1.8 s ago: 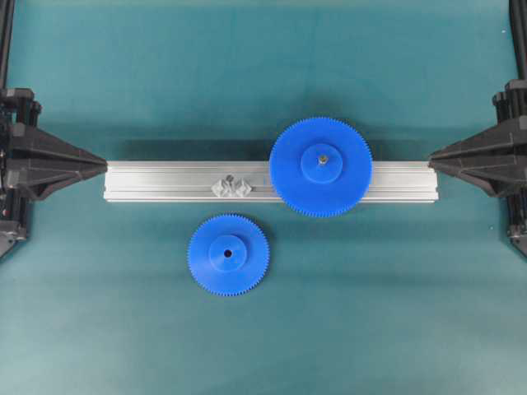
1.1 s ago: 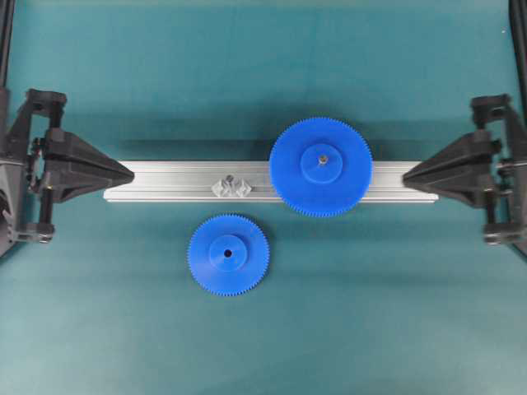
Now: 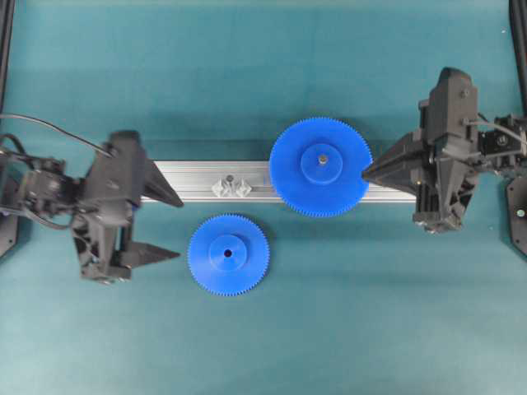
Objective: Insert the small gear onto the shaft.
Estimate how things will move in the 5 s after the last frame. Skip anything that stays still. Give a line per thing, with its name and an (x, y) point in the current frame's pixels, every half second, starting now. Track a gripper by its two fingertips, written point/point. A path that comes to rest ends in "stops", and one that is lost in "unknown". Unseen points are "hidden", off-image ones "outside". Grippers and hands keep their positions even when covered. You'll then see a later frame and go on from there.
small blue gear: (228, 255) (228, 255) (228, 255) (228, 255) (228, 255) (228, 255) (228, 255) (229, 255) (224, 253) (221, 247) (224, 228)
robot's left gripper: (189, 197)/(183, 258) (211, 216)/(206, 274) (227, 226)/(225, 280) (238, 231)/(236, 283) (239, 226)/(238, 278) (239, 227)/(238, 278) (234, 229)/(233, 280) (233, 235)/(232, 275) (233, 234)/(233, 274) (235, 227)/(235, 269) (235, 206)/(236, 251)

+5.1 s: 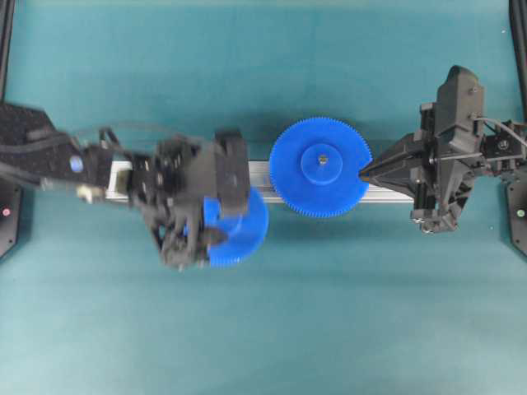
small blue gear: (225, 222) (226, 202) (228, 186) (229, 183) (231, 180) (231, 182) (231, 186) stops
robot's left gripper: (235, 194)/(237, 239) (236, 163)/(237, 208) (238, 164)/(240, 207) (237, 155)/(240, 197) (240, 153)/(242, 195) (240, 154)/(243, 196) (240, 147)/(244, 200) (239, 136)/(245, 191) (214, 131)/(218, 188) (200, 131)/(203, 183) (174, 138)/(176, 172)
robot's right gripper: (366, 173)/(367, 165) (365, 173)/(366, 165) (366, 174)/(368, 166) (367, 173)/(368, 165) (367, 173)/(368, 165) (367, 173)/(368, 165) (367, 173)/(368, 166) (368, 173)/(369, 165) (377, 171)/(378, 163) (415, 168)/(415, 160) (448, 167)/(448, 159)

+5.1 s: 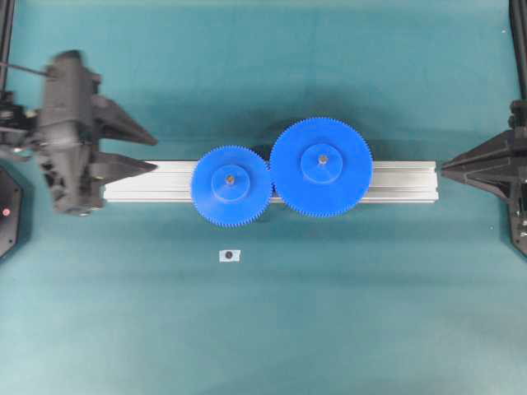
robot's left gripper: (164, 138)/(166, 169) (126, 160)/(126, 169) (87, 166)/(86, 175) (84, 173)/(84, 181) (86, 186)/(85, 194) (87, 193)/(86, 200) stops
robot's right gripper: (450, 169)/(449, 161) (455, 167)/(455, 159) (461, 166)/(461, 158) (462, 165)/(462, 157) (457, 177)/(458, 169) stops

